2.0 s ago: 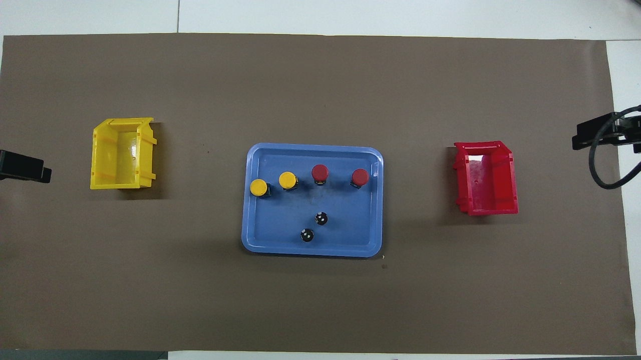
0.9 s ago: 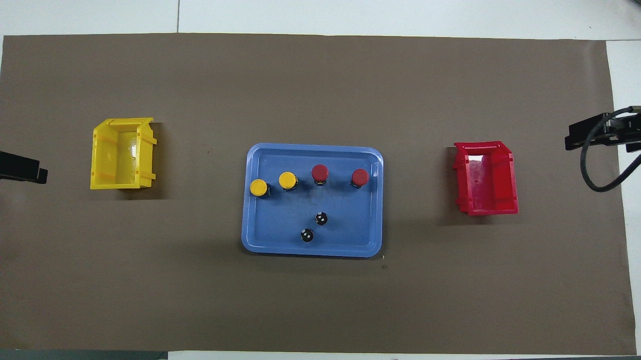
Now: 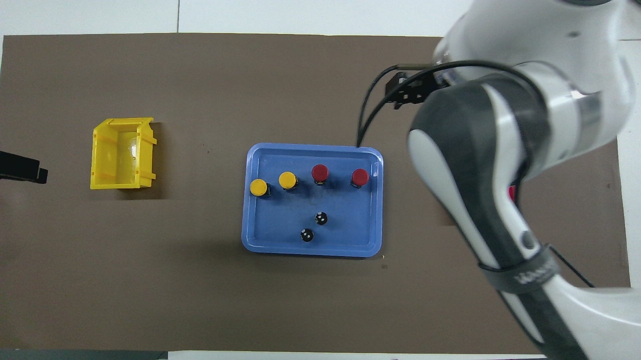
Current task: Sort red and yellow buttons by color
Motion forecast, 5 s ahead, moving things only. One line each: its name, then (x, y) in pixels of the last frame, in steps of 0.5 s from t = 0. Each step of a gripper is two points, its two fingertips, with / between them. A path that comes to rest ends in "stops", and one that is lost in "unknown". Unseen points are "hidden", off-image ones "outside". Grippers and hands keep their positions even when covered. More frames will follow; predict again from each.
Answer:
red push button: (360, 178) (360, 178) hidden hidden (432, 147) (508, 155) hidden hidden (484, 192) hidden (484, 192)
yellow push button: (259, 188) (259, 188) (259, 188) (259, 188) (259, 188) (259, 188) hidden (236, 173) (86, 149) (99, 143) (111, 154)
robot's left gripper: (39, 176)/outside (41, 176)/outside (40, 176)/outside (41, 173)/outside (197, 150)/(152, 155) (272, 183)/(240, 186) (268, 184)/(250, 187) (240, 165)/(221, 169) (83, 143)/(62, 144) (97, 138)/(79, 139) (115, 155)/(98, 156)
robot's right gripper: (426, 110)/(378, 108) (378, 155)/(339, 153) (374, 173)/(343, 172) (368, 171)/(352, 171) (461, 136)/(441, 137) (518, 154)/(500, 156) (500, 179)/(484, 181) (495, 188)/(477, 190) (513, 176)/(483, 182) (448, 139)/(414, 140) (340, 154)/(308, 155)

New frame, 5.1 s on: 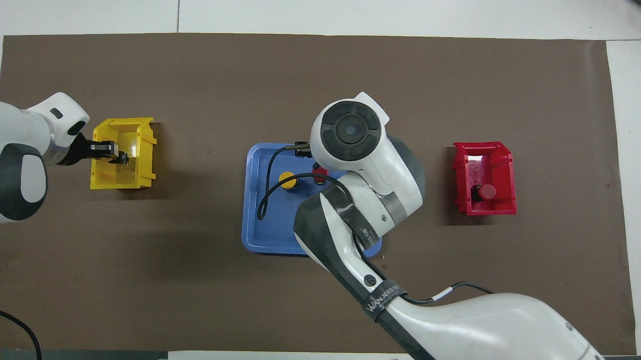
red push button: (319, 174) hidden hidden hidden (486, 130) (496, 154) (486, 167) stops
yellow push button: (288, 181) (288, 181) (288, 181) (288, 181) (288, 181) hidden hidden hidden (99, 130) (113, 134) (119, 138)
robot's left gripper: (116, 157)/(99, 157) (122, 162)/(105, 163) (122, 154)/(91, 155) (134, 123)/(89, 127) (291, 171)/(250, 179) (308, 178)/(272, 185) (294, 178)/(278, 181) (162, 129)/(141, 131) (95, 128)/(77, 129) (119, 134)/(102, 135) (128, 134)/(109, 135)
robot's right gripper: (338, 155)/(306, 156) (336, 164)/(307, 165) (337, 169)/(311, 171) (342, 161)/(326, 162) (506, 125)/(487, 128) (505, 147)/(488, 151) (500, 160)/(484, 164) (498, 162)/(480, 166) (513, 153)/(484, 161) (595, 142)/(544, 149) outside/(605, 168)

